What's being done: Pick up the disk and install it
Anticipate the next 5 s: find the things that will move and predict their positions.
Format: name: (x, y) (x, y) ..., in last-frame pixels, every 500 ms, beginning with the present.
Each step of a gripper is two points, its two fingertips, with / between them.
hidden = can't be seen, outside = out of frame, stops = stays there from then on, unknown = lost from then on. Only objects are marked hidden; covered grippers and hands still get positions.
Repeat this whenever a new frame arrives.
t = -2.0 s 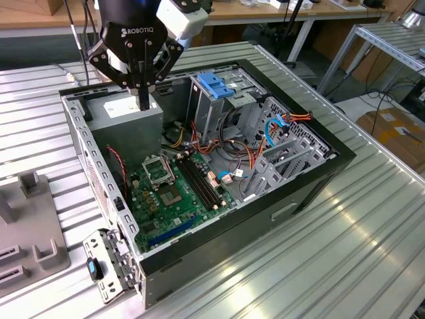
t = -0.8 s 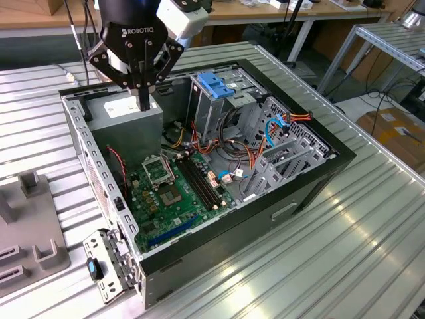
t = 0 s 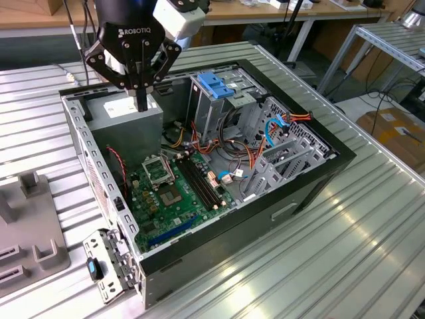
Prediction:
gripper: (144, 112)/(143, 112) (136, 114)/(136, 114) (130, 116)/(130, 116) (126, 118)/(126, 118) (119, 121)/(119, 121) (114, 123)/(114, 123) (109, 125)/(109, 125) (104, 127)/(104, 127) (100, 128)/(99, 128) (95, 130)/(95, 130) (95, 130)/(94, 130)

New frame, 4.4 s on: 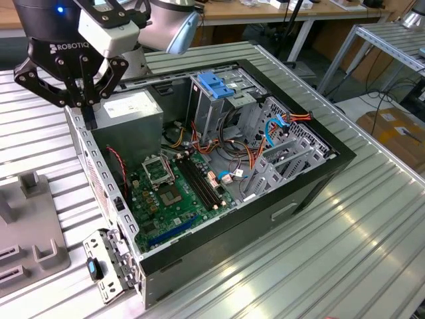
gripper: (96, 130)/(96, 130) (95, 130)/(94, 130) (95, 130)/(94, 130) (94, 130)/(94, 130) (91, 131)/(90, 131) (87, 132)/(86, 132) (85, 133)/(84, 133) stops

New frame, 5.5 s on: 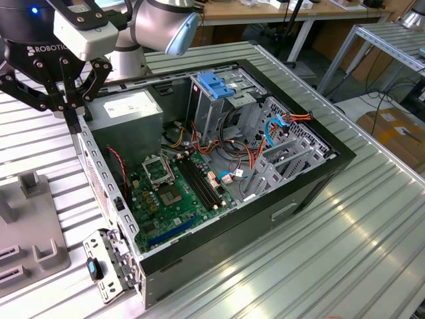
gripper: (80, 134)/(79, 134) (76, 135)/(75, 135) (73, 136)/(72, 136) (71, 137)/(70, 137) (70, 137)/(70, 137) (70, 137)/(69, 137) (68, 137)/(67, 138) (67, 138)/(67, 138) (65, 138)/(65, 138) (61, 139)/(61, 139) (53, 141)/(52, 142)

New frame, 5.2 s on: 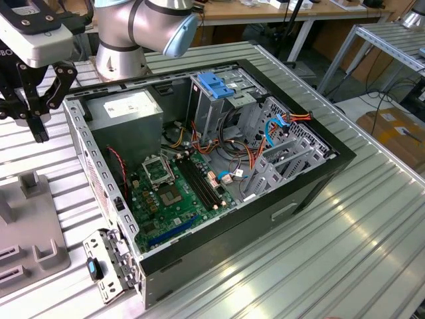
gripper: (48, 143)/(48, 143) (36, 146)/(35, 146) (30, 148)/(30, 148) (30, 148)/(29, 148) (30, 148)/(29, 148) (27, 140)/(27, 140) (23, 126)/(22, 126) (19, 120)/(19, 120) (8, 119)/(7, 119) outside outside

